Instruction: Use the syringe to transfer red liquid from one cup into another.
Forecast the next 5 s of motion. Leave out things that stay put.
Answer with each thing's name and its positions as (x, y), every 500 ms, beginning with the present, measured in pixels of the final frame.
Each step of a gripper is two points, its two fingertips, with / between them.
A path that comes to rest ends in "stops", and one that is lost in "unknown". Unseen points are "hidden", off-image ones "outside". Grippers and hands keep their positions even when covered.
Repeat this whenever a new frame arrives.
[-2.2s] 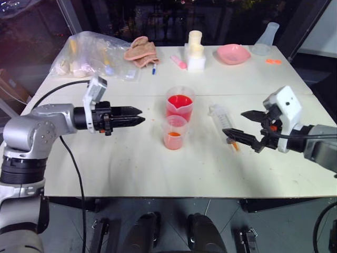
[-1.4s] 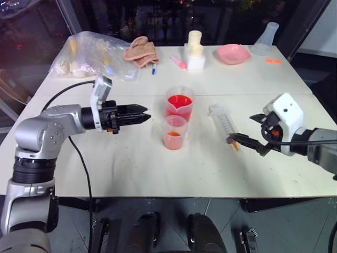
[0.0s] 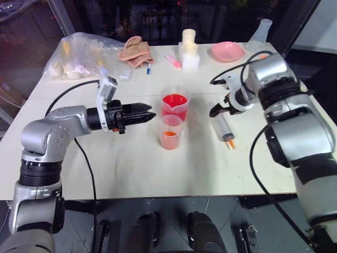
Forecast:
clear syringe with orange tip: (221, 122) (219, 121) (220, 114) (219, 73) (195, 38) (168, 69) (164, 77) (163, 79) (163, 79) (165, 79) (166, 78)
left gripper: (156, 114)/(153, 107) (155, 116)/(150, 108) (151, 116)/(147, 108) (145, 107)/(141, 99) (143, 83)/(139, 75) (148, 71)/(145, 63) (156, 62)/(152, 54) (165, 60)/(161, 53) (171, 60)/(168, 55) (172, 57)/(170, 55) (174, 54)/(172, 52)
right gripper: (210, 115)/(226, 101) (209, 119)/(223, 107) (212, 113)/(224, 106) (213, 64)/(227, 61) (189, 23)/(206, 25) (158, 64)/(176, 62) (154, 72)/(171, 69) (153, 74)/(169, 70) (153, 75)/(170, 72) (155, 75)/(172, 72) (156, 75)/(173, 72)

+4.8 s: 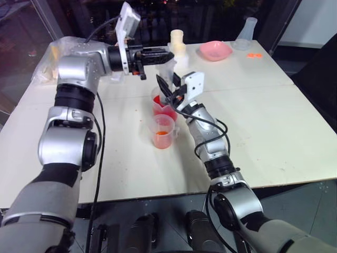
clear syringe with orange tip: (166, 79) (166, 78) (166, 77) (166, 75) (165, 72) (164, 69) (168, 53) (163, 78) (160, 87) stops
left gripper: (174, 55)/(172, 53) (174, 53)/(171, 51) (174, 50)/(171, 48) (171, 50)/(168, 47) (157, 55)/(152, 49) (142, 59)/(136, 50) (134, 58)/(127, 49) (153, 48)/(148, 40) (148, 46)/(144, 38) (149, 51)/(146, 43) (153, 56)/(153, 46)
right gripper: (156, 74)/(173, 72) (156, 76)/(173, 74) (156, 78)/(173, 75) (156, 78)/(173, 76) (155, 75)/(172, 72) (155, 71)/(172, 68) (156, 56)/(176, 53) (151, 84)/(171, 78) (150, 93)/(169, 86) stops

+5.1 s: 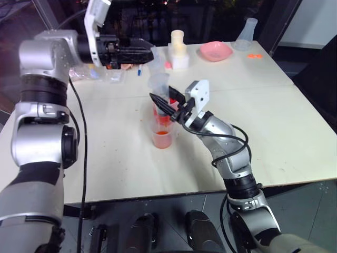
clear syringe with orange tip: (160, 87) (160, 90) (160, 92) (159, 94) (159, 94) (158, 95) (162, 87) (174, 74) (202, 71) (207, 112) (209, 118)
left gripper: (154, 56)/(154, 46) (160, 59)/(159, 52) (162, 61)/(161, 56) (164, 63)/(162, 60) (164, 65)/(161, 59) (164, 67)/(160, 59) (150, 75)/(146, 67) (137, 90)/(134, 83) (149, 107)/(145, 99) (148, 111)/(143, 102) (144, 113)/(139, 105)
right gripper: (150, 93)/(168, 85) (150, 94)/(168, 86) (149, 94)/(167, 87) (147, 94)/(166, 87) (147, 93)/(166, 86) (147, 92)/(165, 86) (151, 84)/(170, 79) (162, 72)/(181, 68) (193, 69)/(204, 63) (196, 110)/(207, 103) (199, 113)/(213, 102)

